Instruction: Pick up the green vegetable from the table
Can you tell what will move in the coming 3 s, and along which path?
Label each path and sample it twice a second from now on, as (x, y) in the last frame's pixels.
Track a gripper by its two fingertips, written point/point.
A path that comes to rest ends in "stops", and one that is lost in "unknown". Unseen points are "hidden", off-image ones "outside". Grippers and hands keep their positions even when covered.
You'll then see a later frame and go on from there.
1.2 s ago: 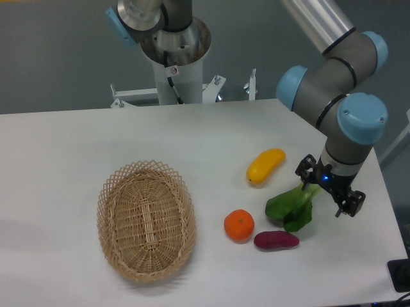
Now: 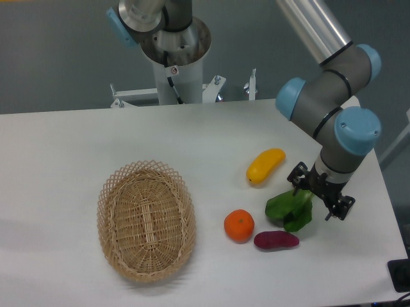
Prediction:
green leafy vegetable: (291, 207) (291, 207) (291, 207) (293, 206) (308, 199) (315, 204) (322, 210)
black robot gripper: (295, 194)/(327, 219) (291, 194)/(321, 217) (291, 195)/(313, 212) (300, 195)/(310, 203) (314, 187)/(323, 195) (322, 191)/(331, 199) (329, 196)/(338, 203)

